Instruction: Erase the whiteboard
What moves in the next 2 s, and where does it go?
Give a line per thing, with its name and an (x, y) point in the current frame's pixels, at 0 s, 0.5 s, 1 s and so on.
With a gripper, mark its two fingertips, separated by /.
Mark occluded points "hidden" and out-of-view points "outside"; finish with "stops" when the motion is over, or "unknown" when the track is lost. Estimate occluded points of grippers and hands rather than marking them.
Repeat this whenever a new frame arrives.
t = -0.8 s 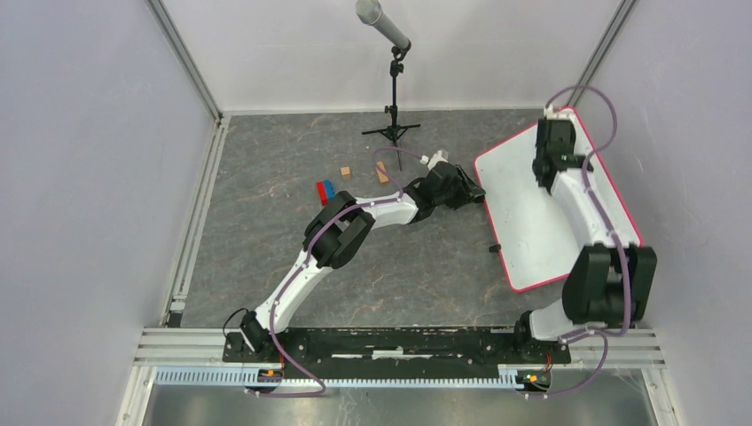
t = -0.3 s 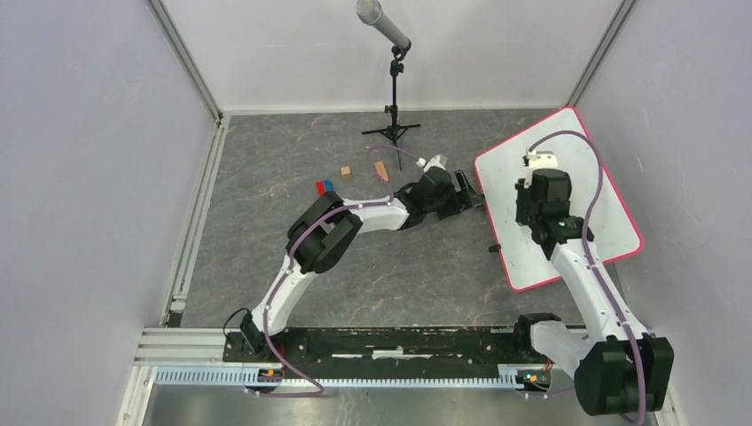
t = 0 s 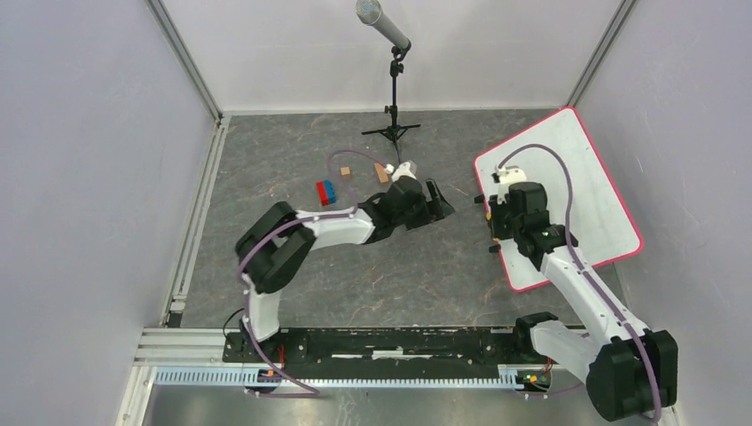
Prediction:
yellow bone-shaped eraser: (495, 227) (464, 255) (456, 262) stops
robot's left gripper: (428, 216)/(452, 208) (376, 207)/(401, 201) (319, 175)/(348, 170) (272, 148)/(300, 153) (226, 149)/(253, 164)
robot's right gripper: (491, 223)/(497, 221) (441, 267)/(456, 257) (442, 241)/(472, 223) (497, 199)/(539, 178) (565, 199)/(616, 186)

